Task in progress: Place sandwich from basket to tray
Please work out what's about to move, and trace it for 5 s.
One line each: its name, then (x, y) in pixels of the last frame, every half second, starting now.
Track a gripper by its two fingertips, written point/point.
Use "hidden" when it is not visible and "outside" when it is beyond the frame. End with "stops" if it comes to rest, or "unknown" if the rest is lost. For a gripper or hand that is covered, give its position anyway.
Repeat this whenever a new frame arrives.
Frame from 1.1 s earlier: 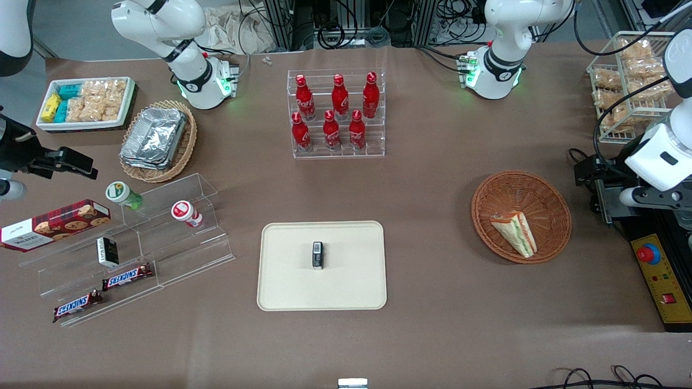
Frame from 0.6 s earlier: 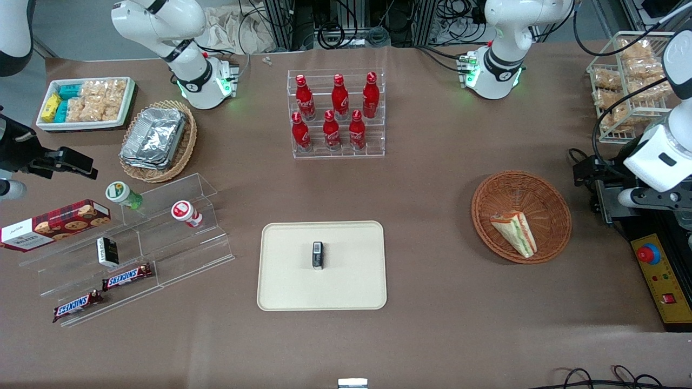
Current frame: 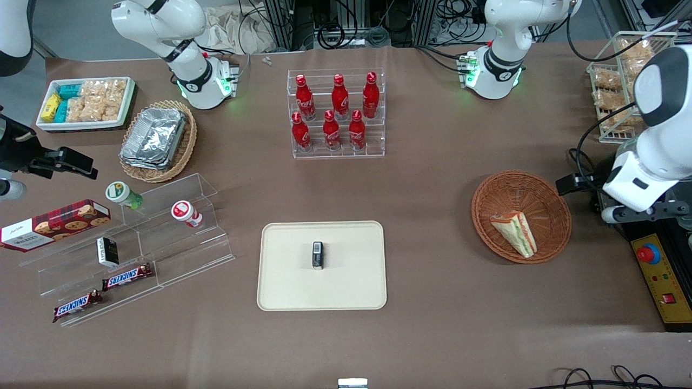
wrapped triangular sandwich: (517, 232) (517, 232) (517, 232) (517, 232) (517, 232) (517, 232) (517, 232) (517, 232) (521, 231) (545, 218) (515, 216)
gripper: (559, 193)/(599, 188) (536, 214)/(566, 200) (522, 221)/(547, 205) (515, 223)/(538, 206) (512, 223)/(534, 207) (508, 226)/(530, 210) (504, 228)/(526, 212) (507, 227)/(519, 218) (511, 226)/(516, 222) (540, 213)/(545, 210) (531, 191)/(537, 188)

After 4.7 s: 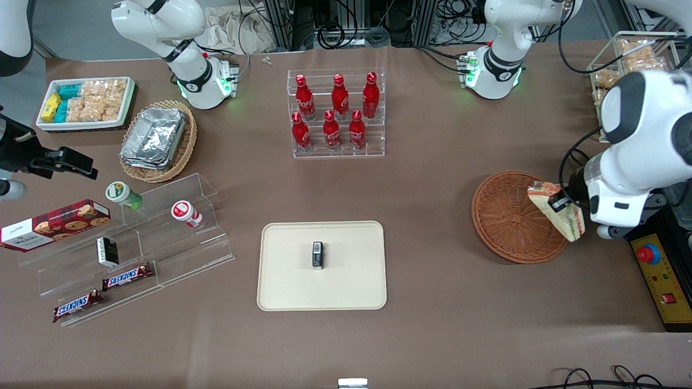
wrapped triangular sandwich: (559, 210) (482, 220) (417, 240) (382, 262) (372, 265) stops
gripper: (553, 202)/(558, 199) (482, 188)/(489, 186) (407, 229)/(413, 228) (374, 247)/(378, 246) (369, 251)/(375, 251) (360, 251)/(386, 250) (389, 236)/(424, 232) (435, 211)/(472, 204) (514, 176)/(555, 170) (568, 174)/(610, 167) (584, 172)/(626, 167)

